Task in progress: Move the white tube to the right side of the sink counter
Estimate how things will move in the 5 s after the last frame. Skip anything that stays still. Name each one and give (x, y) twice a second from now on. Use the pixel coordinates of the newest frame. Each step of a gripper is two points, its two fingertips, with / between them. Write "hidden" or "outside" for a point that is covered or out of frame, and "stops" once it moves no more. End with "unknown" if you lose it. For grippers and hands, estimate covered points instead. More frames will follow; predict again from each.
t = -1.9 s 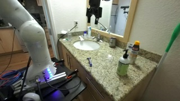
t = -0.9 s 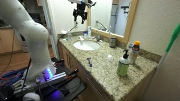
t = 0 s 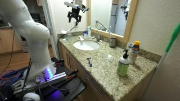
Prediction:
gripper: (77, 25)/(70, 23) (73, 23)/(67, 20) (75, 27)/(69, 25) (77, 31)/(71, 29) (79, 31)/(73, 30) (80, 34)/(75, 33) (82, 34)/(76, 34) (82, 36)/(77, 36) (83, 36)/(78, 36) (84, 37)/(79, 37) (82, 38)/(80, 38)

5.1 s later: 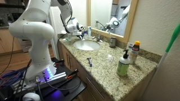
white toothpaste tube: (82, 38) (82, 38) (82, 36) (83, 31) (88, 25) (92, 24) (98, 29) (107, 37) (111, 41) (114, 44) (115, 47)
gripper: (82, 38)/(80, 38) (82, 38)/(82, 38) (79, 36)/(79, 36) (81, 30)/(81, 30) (87, 23)/(87, 23) (94, 23)/(94, 23) (97, 28)/(97, 28) (105, 34)/(105, 34) (111, 41)/(111, 41) (113, 43)/(113, 43) (114, 46)/(114, 46)

